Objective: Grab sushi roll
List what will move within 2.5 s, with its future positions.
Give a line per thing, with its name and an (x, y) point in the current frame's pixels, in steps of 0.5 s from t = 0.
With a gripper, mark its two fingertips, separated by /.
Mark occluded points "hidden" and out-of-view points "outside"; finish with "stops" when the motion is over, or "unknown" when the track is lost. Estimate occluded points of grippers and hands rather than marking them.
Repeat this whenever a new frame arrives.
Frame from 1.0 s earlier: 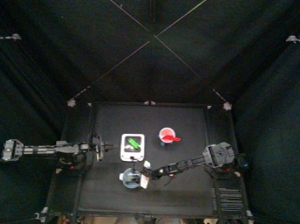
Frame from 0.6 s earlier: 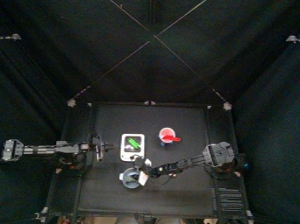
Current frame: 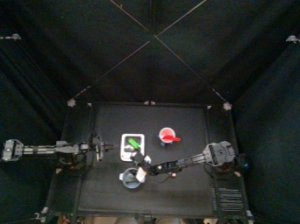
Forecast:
robot's right gripper: (128, 173)/(132, 165) (129, 171)/(134, 163) (130, 178)/(132, 168) (132, 183)/(132, 173) stops

